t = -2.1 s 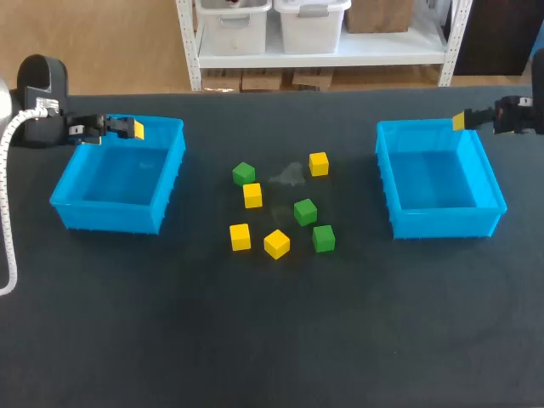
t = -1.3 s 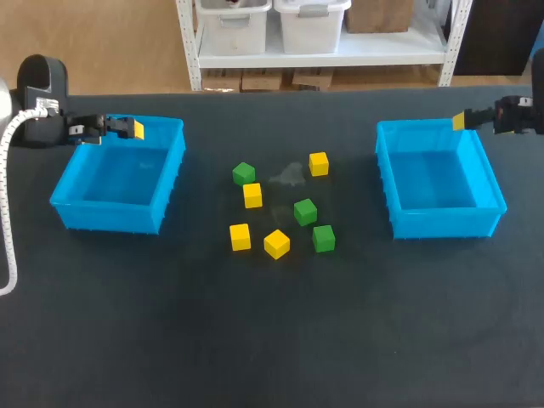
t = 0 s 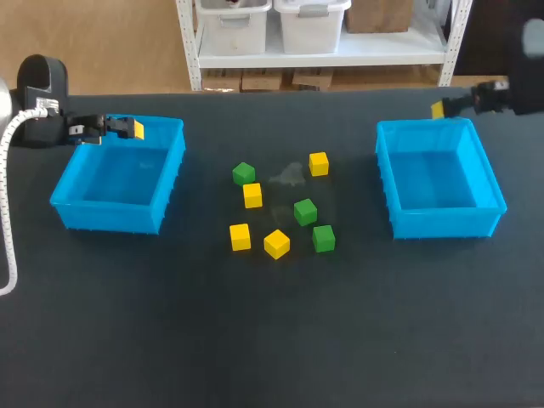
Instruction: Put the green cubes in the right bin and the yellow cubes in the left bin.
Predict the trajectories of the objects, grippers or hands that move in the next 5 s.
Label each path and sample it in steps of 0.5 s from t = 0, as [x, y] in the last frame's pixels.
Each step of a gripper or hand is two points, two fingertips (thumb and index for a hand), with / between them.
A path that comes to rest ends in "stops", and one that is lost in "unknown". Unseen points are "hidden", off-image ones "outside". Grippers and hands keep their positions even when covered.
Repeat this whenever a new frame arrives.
blue plastic bin: [120, 174] [120, 174] [120, 174] [120, 174] [120, 174] [120, 174] [118, 175] [111, 196] stops
human hand: outside outside outside outside outside outside [94, 146]/[103, 167] [87, 150]/[101, 182] [173, 129]/[187, 159] [283, 101]/[296, 124] [310, 77]/[319, 97]
robot's right gripper: [437, 114]/[476, 110] [395, 108]/[432, 91] [366, 127]/[399, 102] [342, 152]/[373, 122] [320, 177]/[350, 146] [306, 191]/[340, 161] [288, 201]/[326, 175] [293, 211]/[332, 186] [287, 216]/[325, 191] [290, 219]/[328, 194] [297, 216]/[318, 203]

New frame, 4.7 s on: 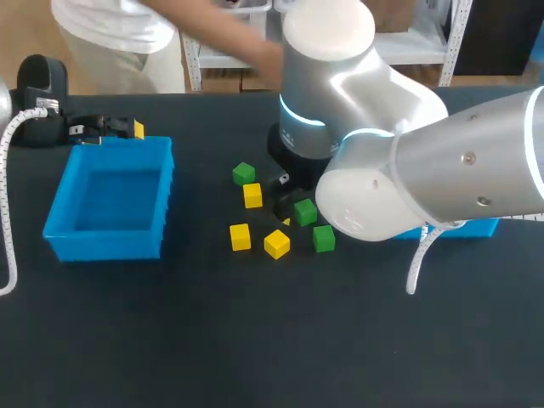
blue plastic bin: [438, 179] [442, 182] [447, 185] stops
green cube: [305, 212] [307, 204] [310, 196] [321, 181] [347, 154] [391, 151] [426, 158] [436, 170] [429, 182] [424, 190] [424, 190]
green cube: [324, 239] [324, 239] [324, 239] [324, 239] [324, 239] [324, 239] [324, 239] [328, 238] [346, 234] [365, 229] [365, 229]
yellow cube: [252, 196] [252, 196] [252, 196] [252, 196] [252, 196] [252, 196] [264, 196] [282, 197] hidden hidden [284, 198]
yellow cube: [276, 244] [276, 244] [276, 244] [276, 244] [276, 244] [276, 244] [276, 244] [281, 246] [300, 250] [315, 252] [312, 254]
yellow cube: [241, 237] [241, 237] [241, 237] [241, 237] [241, 237] [241, 237] [241, 237] [241, 237] [241, 237] [237, 238] [230, 241]
human hand: [327, 89]/[340, 110] [299, 68]/[305, 88] [270, 47]/[271, 65] [253, 34]/[250, 51] outside outside [263, 123]/[269, 148] [308, 199]/[313, 225] [338, 216]/[336, 252] [319, 198]/[323, 247] [250, 168]/[255, 205]
robot's right gripper: [288, 220]/[325, 196] [302, 214]/[315, 206] [302, 208]/[315, 200] [310, 181]/[324, 173] [339, 156]/[355, 148] [381, 152]/[398, 146] [426, 155]/[444, 150] [429, 173]/[446, 169] [423, 178]/[440, 175] [409, 164]/[453, 154] [379, 157]/[427, 142]

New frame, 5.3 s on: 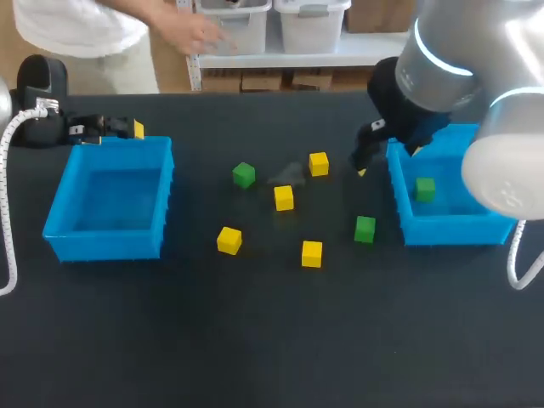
green cube: [365, 229] [365, 229] [365, 229] [365, 229] [365, 229] [366, 230] [368, 223] [368, 195] [385, 163] [413, 158] [429, 170]
human hand: [223, 34]/[235, 48] [162, 61]/[156, 80] outside outside outside outside outside outside outside outside outside
robot's right gripper: [362, 171]/[408, 153] [349, 203]/[392, 182] [350, 230]/[391, 207] [346, 240]/[386, 218] [343, 239]/[383, 217] [356, 229]/[370, 221] [358, 223]/[372, 216] [354, 190]/[369, 183] [373, 152]/[389, 146] [409, 150]/[426, 145] [425, 167]/[443, 163]

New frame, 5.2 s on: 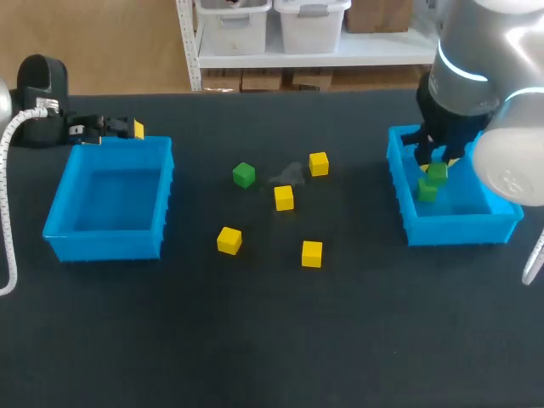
green cube: [436, 174] [435, 163] [418, 163] [411, 162] [411, 161] [411, 161] [411, 161] [411, 161] [411, 161] hidden hidden
robot's right gripper: [428, 168]/[445, 164] [428, 159]/[446, 156] [416, 149]/[444, 143] [378, 140]/[424, 129] [338, 125]/[381, 109] [295, 114]/[335, 96] [268, 125]/[305, 103] [249, 141]/[281, 115] [240, 161]/[272, 135] [238, 176]/[269, 150] [236, 188]/[266, 162]

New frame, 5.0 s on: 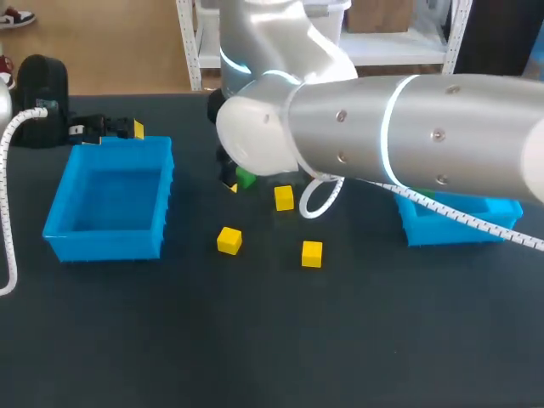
green cube: [244, 175] [244, 175] [247, 169] [263, 146] [300, 124] [347, 116] [386, 122] [414, 132] [426, 153] [430, 171] [430, 174]
robot's right gripper: [236, 188]/[266, 162] [240, 186]/[262, 168] [248, 176]/[258, 167] [260, 152]/[271, 143] [297, 126]/[310, 118] [345, 120]/[359, 113] [385, 125]/[400, 120] [415, 138]/[431, 134] [425, 146]/[442, 142] [396, 140]/[440, 128] [374, 131]/[418, 119]

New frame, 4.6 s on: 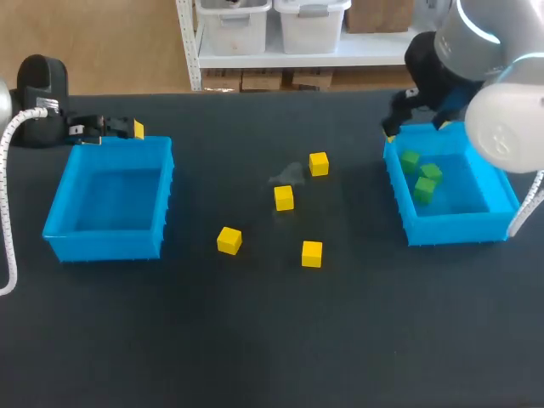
robot's left gripper: [98, 139]/[138, 134] [98, 139]/[138, 134] [98, 139]/[138, 134] [99, 137]/[139, 134] [101, 101]/[133, 117] [123, 78]/[145, 100] [160, 73]/[174, 99] [187, 74]/[195, 96] [212, 63]/[221, 77] [239, 76]/[245, 90] [242, 91]/[253, 104]
robot's right gripper: [391, 139]/[436, 126] [370, 130]/[413, 117] [366, 125]/[410, 112] stops

